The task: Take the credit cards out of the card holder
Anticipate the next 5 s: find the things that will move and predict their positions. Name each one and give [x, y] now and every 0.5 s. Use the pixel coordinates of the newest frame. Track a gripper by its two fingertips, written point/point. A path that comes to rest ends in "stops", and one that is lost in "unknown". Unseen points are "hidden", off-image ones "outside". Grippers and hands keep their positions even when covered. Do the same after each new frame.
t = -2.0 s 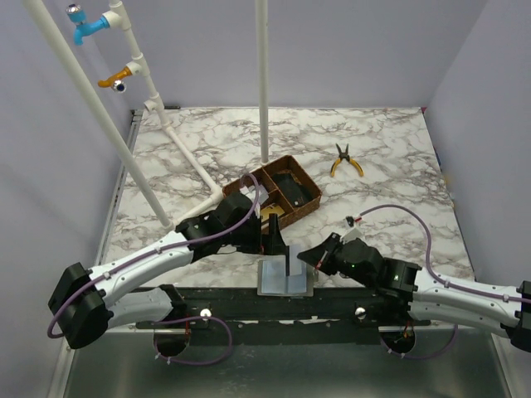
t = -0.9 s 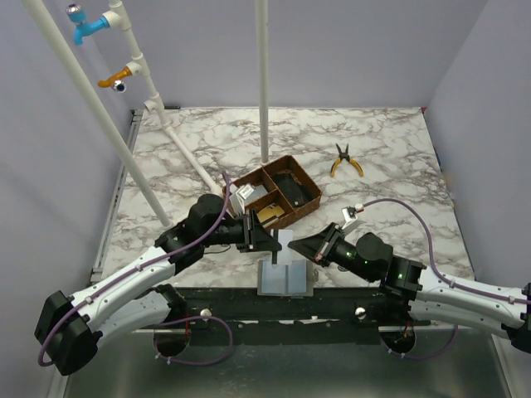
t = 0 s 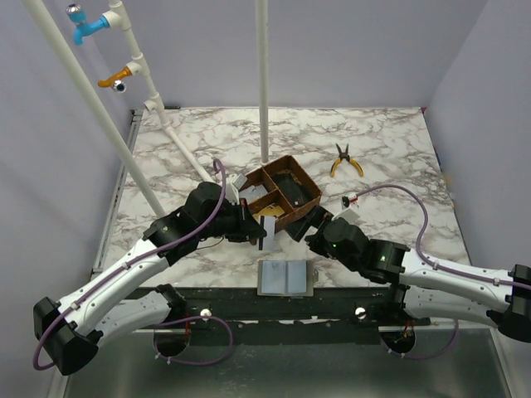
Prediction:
silver card with black stripe: [266, 233] [263, 213] [260, 200] [259, 196] [256, 194] [251, 195] [247, 197] stops
robot's left gripper: [266, 232]/[266, 232] [262, 211]/[262, 211] [260, 201]/[260, 201] [263, 195]/[263, 195] [252, 181]/[252, 181] [242, 185]/[243, 185] [234, 184]/[249, 185] [228, 193]/[248, 194] [235, 218]/[256, 219] [243, 257]/[261, 258] [243, 262]/[258, 260]
robot's right gripper: [286, 225]/[306, 236] [312, 202]/[331, 218] [335, 180]/[354, 200] [342, 172]/[361, 192] [342, 164]/[362, 183] [340, 165]/[360, 183] [336, 164]/[356, 182] [329, 165]/[350, 182] [299, 194]/[323, 205] [273, 251]/[300, 254] [267, 272]/[290, 272]

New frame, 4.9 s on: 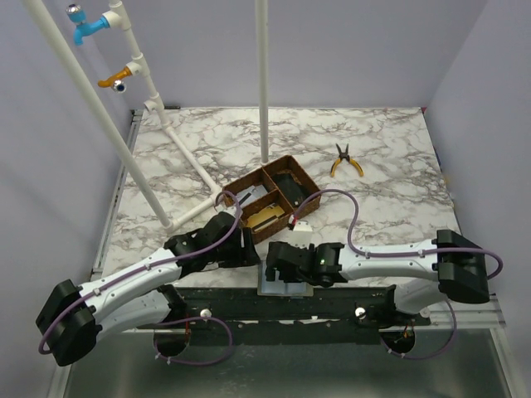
robot's left gripper: [244, 262]/[260, 260] [241, 263]/[256, 260] [244, 264]/[256, 262] [252, 266]/[256, 265] [261, 270]/[262, 270] [265, 272]/[265, 272] [263, 270]/[263, 270] [260, 270]/[260, 270] [258, 269]/[259, 269] [260, 269]/[261, 269] [270, 271]/[271, 271]
robot's right gripper: [267, 272]/[291, 272] [267, 275]/[288, 274] [274, 273]/[289, 273] [283, 267]/[283, 267] [283, 269]/[283, 269] [279, 270]/[279, 270] stops

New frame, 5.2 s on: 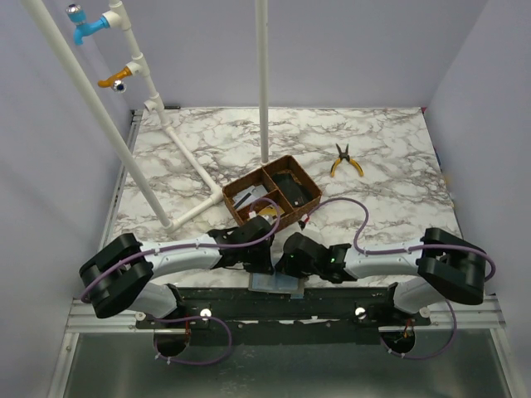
grey card holder with blue sleeves: [277, 276] [282, 275] [286, 274] [291, 271] [291, 271] [291, 271] [291, 271] [295, 269] [297, 271] stops
silver printed card: hidden hidden hidden hidden hidden [281, 268] [283, 267] [288, 268] [292, 269] stops
robot's left gripper: [272, 272]/[273, 272] [277, 272]/[278, 272] [288, 272]/[289, 272] [296, 268]/[296, 268] [290, 262]/[291, 262] [269, 269]/[270, 269] [272, 269]/[273, 269] [277, 272]/[278, 272] [282, 273]/[282, 273] stops
robot's right gripper: [276, 268]/[278, 269] [287, 259]/[296, 261] [298, 260]/[306, 262] [302, 266]/[306, 268] [299, 265]/[303, 267] [290, 261]/[294, 263] [290, 265]/[294, 268] [293, 263]/[296, 264] [297, 266]/[299, 267] [299, 267]/[302, 269] [301, 268]/[302, 268]

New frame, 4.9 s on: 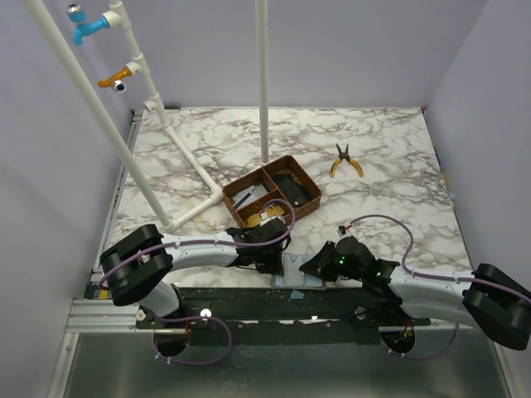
grey card holder with blue sleeves: [299, 271] [299, 271] [299, 271] [299, 271] [299, 271] [299, 271] [299, 271] [295, 270] [288, 269] stops
silver printed card: [295, 269] [295, 270] [295, 270] [297, 270] [300, 270] [304, 269] [309, 268] [313, 264] [310, 255] [297, 244] [282, 235]
robot's left gripper: [282, 273]/[282, 273] [281, 273]/[281, 273] [281, 273]/[281, 273] [281, 273]/[281, 273] [281, 273]/[281, 273] [280, 273]/[280, 273] [280, 273]/[280, 273] [279, 272]/[279, 272] [262, 266]/[272, 266] [265, 244]/[281, 241] [276, 244]/[285, 239]
robot's right gripper: [301, 267]/[302, 268] [303, 268]/[304, 268] [304, 267]/[306, 268] [304, 267]/[304, 267] [310, 267]/[310, 267] [314, 267]/[314, 267] [319, 265]/[319, 265] [322, 260]/[322, 260] [319, 253]/[319, 253] [303, 235]/[303, 235] [290, 232]/[290, 232]

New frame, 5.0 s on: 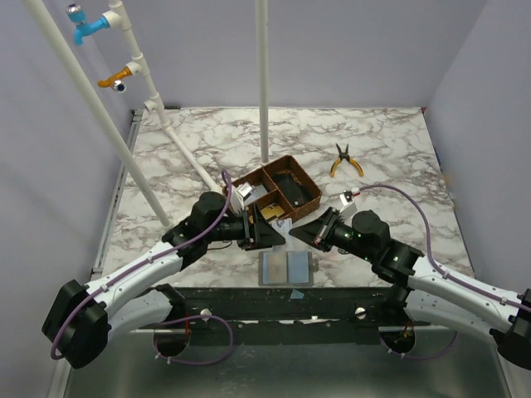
silver printed card: [282, 235] [281, 233] [271, 222] [258, 200] [250, 184] [248, 186] [247, 191] [248, 194] stops
robot's left gripper: [276, 244]/[285, 239] [283, 238]/[283, 238] [274, 228]/[274, 228] [261, 204]/[261, 204] [251, 187]/[251, 187] [251, 182]/[251, 182] [247, 186]/[247, 186] [238, 188]/[254, 187] [235, 185]/[254, 184] [238, 198]/[257, 197] [245, 224]/[264, 224]
robot's right gripper: [291, 232]/[291, 232] [286, 228]/[295, 236] [296, 221]/[314, 234] [310, 214]/[330, 232] [346, 186]/[360, 210] [343, 177]/[358, 200] [344, 175]/[358, 198] [343, 175]/[358, 197] [340, 176]/[356, 198] [330, 183]/[350, 201] [307, 205]/[331, 218]

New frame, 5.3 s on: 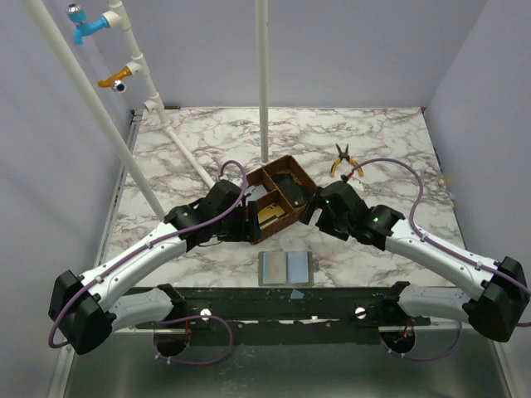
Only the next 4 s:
robot's left gripper: [243, 236]/[262, 235] [242, 241]/[261, 239] [239, 245]/[257, 243] [237, 249]/[256, 247] [239, 251]/[257, 249] [241, 257]/[256, 255] [252, 259]/[254, 259] [260, 267]/[260, 267] [267, 264]/[267, 264]
robot's right gripper: [299, 217]/[324, 228] [278, 236]/[301, 240] [271, 263]/[287, 263] [269, 264]/[286, 263] [275, 266]/[285, 265] [282, 266]/[283, 266] stops

